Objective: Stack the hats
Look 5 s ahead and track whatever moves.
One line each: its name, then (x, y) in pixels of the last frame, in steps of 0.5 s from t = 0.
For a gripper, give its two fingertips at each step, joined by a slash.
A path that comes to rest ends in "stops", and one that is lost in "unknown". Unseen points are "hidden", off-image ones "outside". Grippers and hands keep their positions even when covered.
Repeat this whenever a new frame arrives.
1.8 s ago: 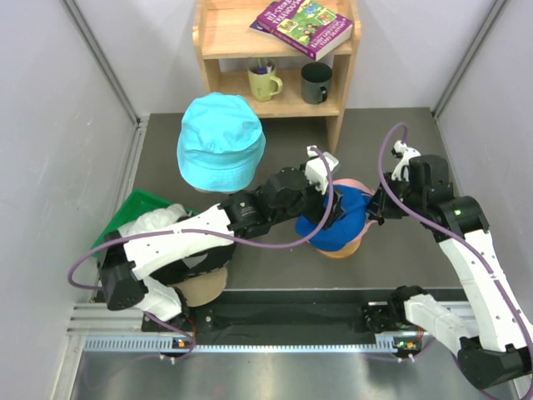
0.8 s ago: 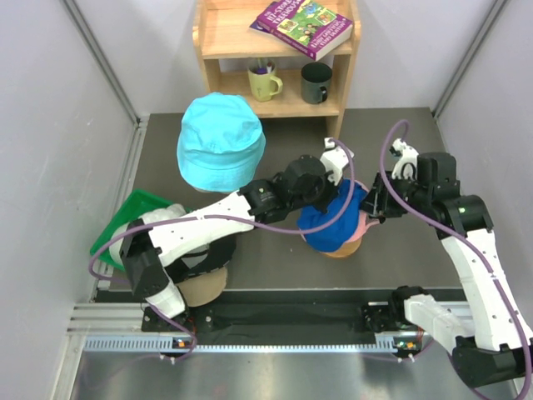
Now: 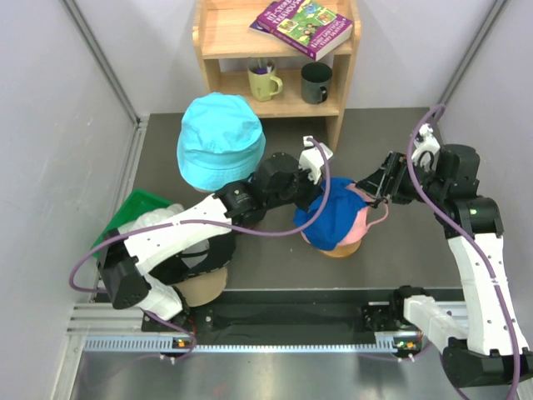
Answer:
blue cap: (330, 213) (330, 213) (333, 211) (336, 210) (338, 210) stops
robot's left gripper: (323, 191)/(323, 191) (326, 191)/(326, 191) (324, 185)/(324, 185) (331, 182)/(341, 193) (326, 167)/(345, 185) (331, 175)/(349, 190) (325, 173)/(346, 189) (317, 197)/(336, 211) (321, 200)/(334, 207) (327, 203)/(329, 203) (324, 215)/(324, 215)
robot's right gripper: (357, 184)/(373, 188) (362, 194)/(374, 197) (369, 199)/(369, 199) (383, 203)/(383, 203) (388, 202)/(388, 202) (390, 197)/(390, 197) (386, 208)/(386, 208) stops

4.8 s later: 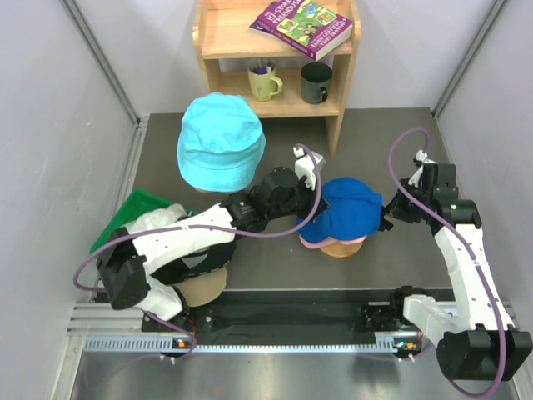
black cap: (190, 254) (190, 252) (190, 249) (190, 249) (190, 249) (190, 249) (187, 249) (185, 252) (189, 238) (182, 216) (223, 224)
robot's left gripper: (329, 206)/(329, 206) (324, 223)/(324, 223) (322, 236)/(323, 237) (290, 220)/(314, 238) (229, 233)/(258, 245) (214, 240)/(245, 247) (218, 242)/(230, 245) (207, 233)/(207, 233) (196, 219)/(196, 219) (167, 208)/(167, 208) (192, 222)/(192, 222)
robot's right gripper: (385, 211)/(385, 211) (385, 211)/(385, 211) (386, 210)/(386, 210) (381, 197)/(404, 205) (390, 197)/(419, 204) (387, 183)/(414, 191) (386, 179)/(414, 187) (385, 176)/(412, 184) (384, 173)/(411, 181) (384, 173)/(410, 181) (373, 168)/(396, 175)

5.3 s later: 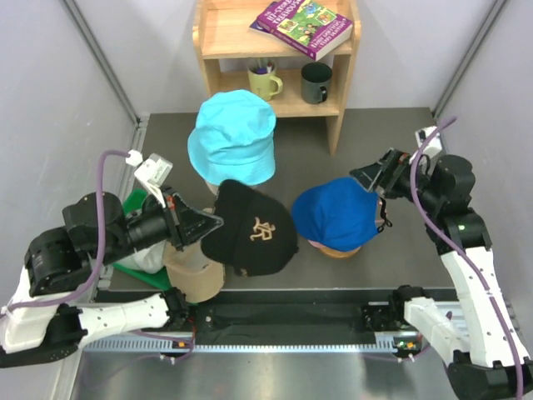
black cap: (251, 230) (307, 213) (329, 175) (331, 162) (331, 154) (340, 155) (352, 170) (348, 191) (342, 200) (341, 206) (341, 208)
robot's left gripper: (222, 219)/(222, 219) (269, 205)/(269, 205) (294, 169)/(295, 169) (291, 154)/(291, 154) (292, 154)/(292, 155) (290, 155)/(290, 155) (316, 164)/(316, 164) (290, 187)/(316, 201) (292, 185)/(319, 199) (308, 191)/(335, 206) (300, 206)/(327, 220)
robot's right gripper: (350, 171)/(368, 175) (340, 186)/(353, 185) (375, 182)/(393, 185) (370, 182)/(385, 183) (362, 178)/(375, 173) (374, 171)/(374, 171) (396, 187)/(396, 187) (379, 199)/(379, 199) (368, 197)/(368, 197) (360, 208)/(365, 207) (357, 197)/(380, 196)

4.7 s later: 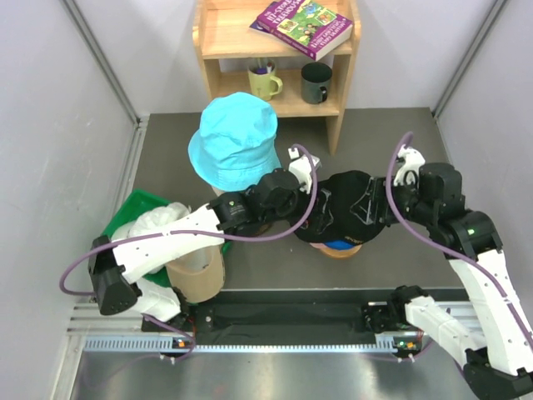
tan cap: (195, 259) (195, 259) (195, 259) (195, 259) (195, 259) (195, 259) (195, 259) (194, 259) (200, 255) (233, 258) (281, 269)
robot's left gripper: (303, 204)/(330, 218) (294, 216)/(320, 230) (291, 229)/(315, 244) (292, 233)/(316, 247) (292, 234)/(316, 248) (282, 231)/(306, 246) (231, 253)/(261, 261) (208, 265)/(232, 264) (206, 266)/(206, 266) (210, 277)/(210, 277) (251, 288)/(251, 288)
robot's right gripper: (353, 208)/(375, 205) (359, 193)/(380, 196) (352, 201)/(375, 205) (372, 190)/(393, 198) (371, 201)/(390, 209) (378, 187)/(403, 196) (384, 178)/(408, 188) (382, 177)/(407, 187) (380, 180)/(403, 189) (372, 175)/(394, 181) (331, 179)/(347, 174)

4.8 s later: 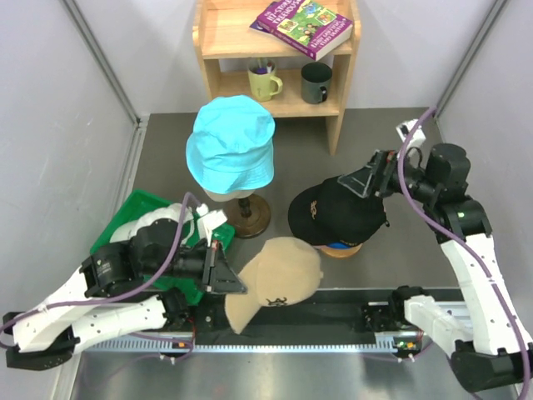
tan cap: (276, 279) (291, 248) (305, 230) (309, 230) (316, 227) (342, 211) (347, 206) (342, 208) (341, 210) (338, 206) (335, 208)
robot's left gripper: (246, 289)/(246, 289) (257, 266)/(257, 266) (273, 249)/(273, 249) (276, 247)/(276, 247) (280, 242)/(280, 242) (277, 233)/(296, 234) (279, 237)/(299, 241) (286, 238)/(307, 243) (296, 233)/(312, 235) (305, 231)/(305, 231) (300, 234)/(300, 234)
robot's right gripper: (340, 178)/(358, 176) (340, 198)/(350, 186) (348, 219)/(357, 204) (348, 223)/(354, 214) (356, 215)/(356, 215) (372, 195)/(372, 195) (367, 190)/(367, 190) (365, 198)/(365, 198) (365, 200)/(365, 200) (365, 198)/(373, 201) (360, 192)/(385, 200)

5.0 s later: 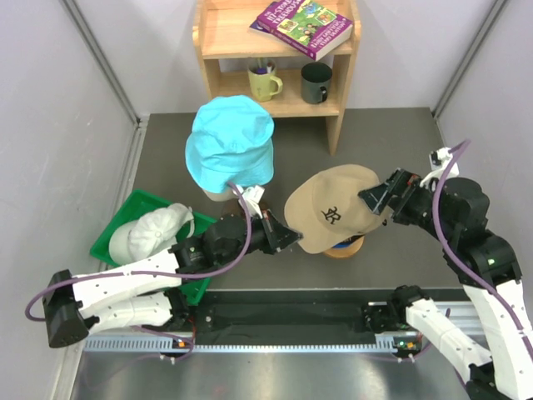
blue cap: (337, 214) (337, 214) (337, 214) hidden (337, 209) (342, 205) (346, 201) stops
black cap: (339, 211) hidden hidden hidden hidden (347, 201) stops
tan cap: (335, 208) (333, 211) (331, 213) (331, 213) (337, 211) (349, 204) (355, 199) stops
robot's left gripper: (300, 234)/(300, 234) (301, 239)/(301, 239) (299, 244)/(299, 244) (300, 244)/(300, 244) (309, 245)/(309, 245) (326, 240)/(326, 240) (337, 237)/(338, 237) (303, 255)/(325, 246) (230, 259)/(260, 253) (183, 247)/(213, 234) (157, 238)/(186, 222)
robot's right gripper: (360, 192)/(385, 200) (360, 192)/(386, 199) (360, 196)/(386, 202) (358, 196)/(385, 201) (354, 196)/(381, 199) (352, 199)/(380, 201) (356, 189)/(386, 194) (357, 190)/(387, 194) (371, 185)/(402, 189) (364, 183)/(394, 188) (363, 183)/(393, 187)

